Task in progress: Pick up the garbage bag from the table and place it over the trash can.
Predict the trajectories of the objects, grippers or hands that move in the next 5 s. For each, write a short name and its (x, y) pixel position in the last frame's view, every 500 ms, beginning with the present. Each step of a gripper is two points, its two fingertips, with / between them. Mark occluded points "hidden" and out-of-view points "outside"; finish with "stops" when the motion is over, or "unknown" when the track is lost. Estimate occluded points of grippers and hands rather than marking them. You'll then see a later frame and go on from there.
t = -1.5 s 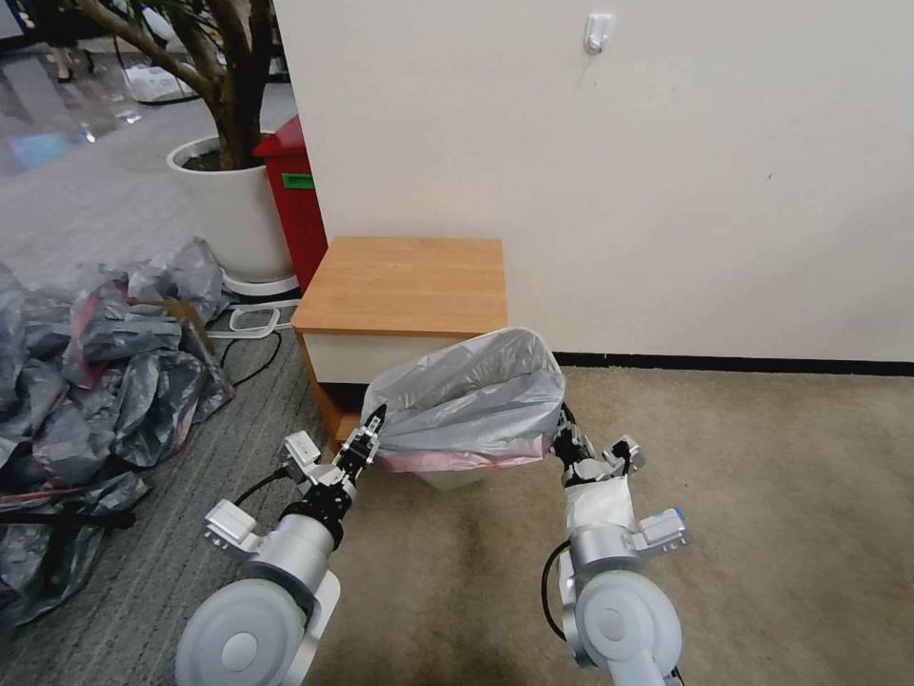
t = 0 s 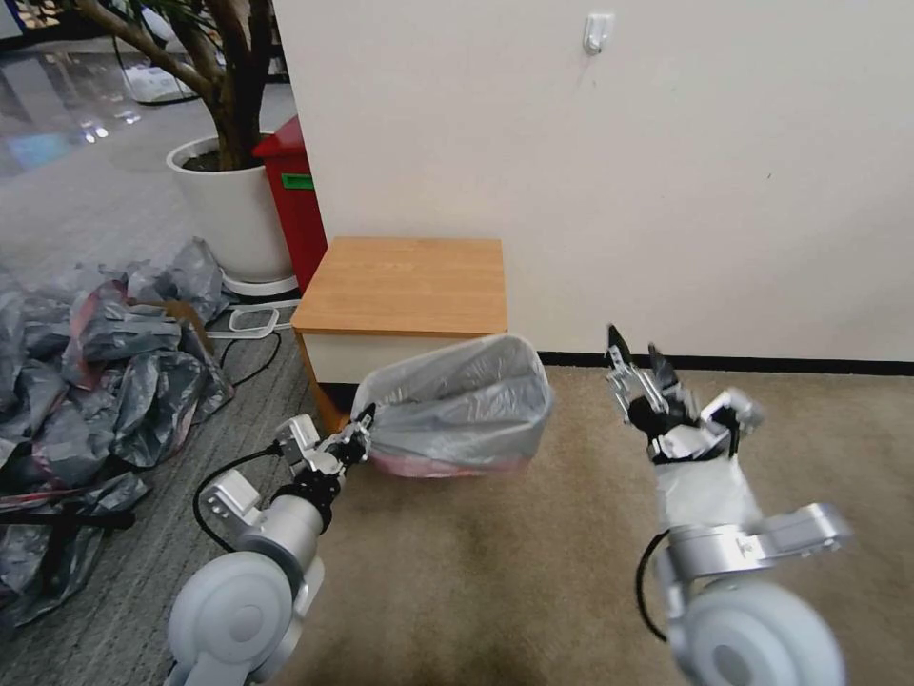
white trash can: (453, 409) (464, 433) (475, 458) (484, 467) (496, 470) (508, 476) (518, 479) (523, 477) (511, 478) (505, 484) (499, 503)
gray garbage bag: (454, 407) (465, 434) (476, 460) (484, 470) (496, 473) (508, 479) (518, 483) (523, 480) (511, 481) (505, 487) (499, 504)
robot's left gripper: (370, 408)/(374, 405) (380, 428)/(385, 427) (395, 432)/(401, 431) (403, 426)/(409, 426) (415, 425)/(421, 425) (426, 431)/(432, 432) (435, 433)/(441, 433) (438, 432)/(444, 432) (428, 434)/(433, 434) (424, 446)/(429, 445) (417, 462)/(422, 461)
robot's right gripper: (650, 350)/(611, 331) (519, 356)/(476, 397) (481, 430)/(475, 440) (463, 446)/(463, 446) (459, 448)/(459, 448) (467, 451)/(467, 451) (471, 447)/(471, 448) (469, 456)/(469, 456) (468, 456)/(468, 456) (466, 459)/(466, 459) (476, 446)/(476, 446)

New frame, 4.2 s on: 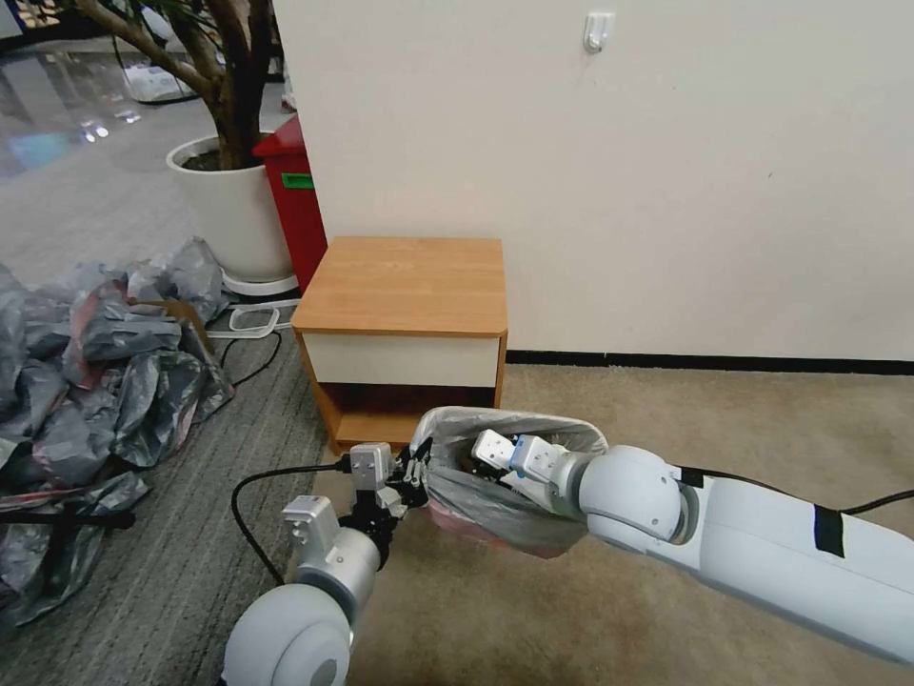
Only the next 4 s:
white trash can: (507, 479) (503, 488) (495, 515) (485, 546) (476, 570) stops
gray garbage bag: (507, 482) (503, 490) (495, 516) (486, 547) (477, 571) stops
robot's left gripper: (425, 439)/(431, 438) (425, 452)/(430, 451) (410, 475)/(414, 474) (397, 512)/(402, 511) (397, 538)/(402, 537) (385, 543)/(408, 538) (366, 529)/(420, 517) (283, 431)/(357, 436) (254, 447)/(333, 454)
robot's right gripper: (470, 458)/(470, 458) (467, 457)/(467, 458) (490, 425)/(489, 425) (591, 398)/(552, 406) (676, 436)/(596, 439) (678, 449)/(599, 452) (671, 447)/(592, 449) (690, 483)/(611, 476) (701, 483)/(621, 476)

